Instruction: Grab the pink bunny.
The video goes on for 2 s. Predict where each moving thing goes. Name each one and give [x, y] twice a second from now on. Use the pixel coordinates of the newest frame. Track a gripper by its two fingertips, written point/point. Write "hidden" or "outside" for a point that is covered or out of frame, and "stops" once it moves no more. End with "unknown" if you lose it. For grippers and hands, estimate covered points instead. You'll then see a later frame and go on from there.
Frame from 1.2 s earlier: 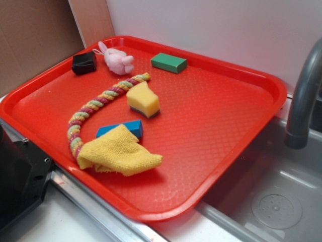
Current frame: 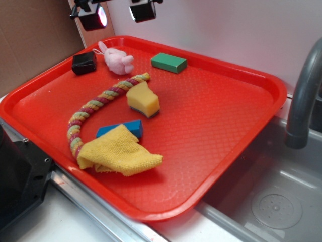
pink plush bunny: [118, 61] [118, 61] [117, 62] [87, 71] [54, 26]
black robot gripper: [98, 28]/[141, 21] [98, 42]/[136, 35] [101, 62]/[134, 57] [74, 79]/[102, 75] outside

